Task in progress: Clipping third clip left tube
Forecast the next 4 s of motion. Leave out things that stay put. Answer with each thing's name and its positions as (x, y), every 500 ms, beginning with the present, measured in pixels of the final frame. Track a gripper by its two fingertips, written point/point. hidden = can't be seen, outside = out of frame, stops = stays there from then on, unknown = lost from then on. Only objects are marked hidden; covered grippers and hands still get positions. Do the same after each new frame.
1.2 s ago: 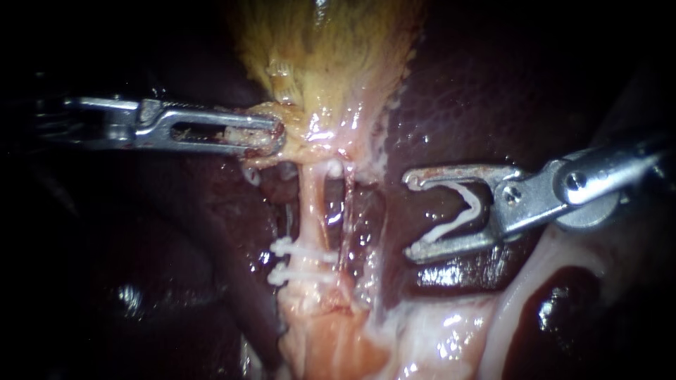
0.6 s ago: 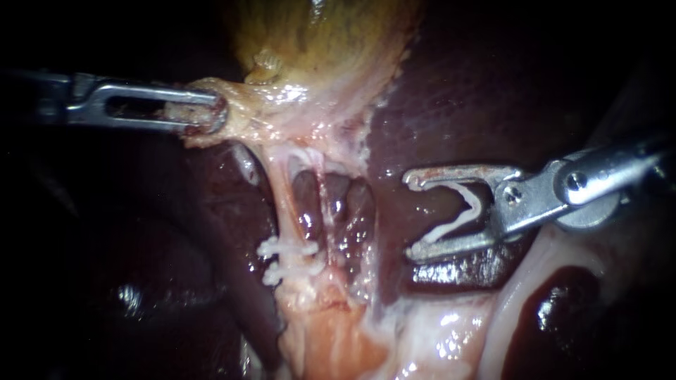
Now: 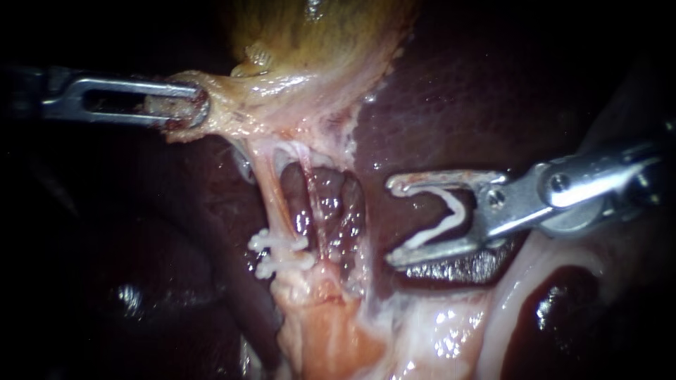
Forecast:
white surgical clip: (438, 218) (374, 224) (325, 216) (297, 213) (258, 208) (257, 190) (256, 175) (254, 169) (249, 170)
thick pink tube (cystic duct): (277, 208) (277, 208) (278, 209) (278, 209) (268, 209) (271, 201) (274, 194) stops
right gripper: (389, 184)/(388, 259) (332, 194)/(321, 261) (294, 189)/(276, 246) (264, 187)/(250, 243) (223, 187)/(209, 237) (215, 169)/(202, 218) (211, 155)/(200, 203) (210, 152)/(199, 191) (202, 163)/(198, 180)

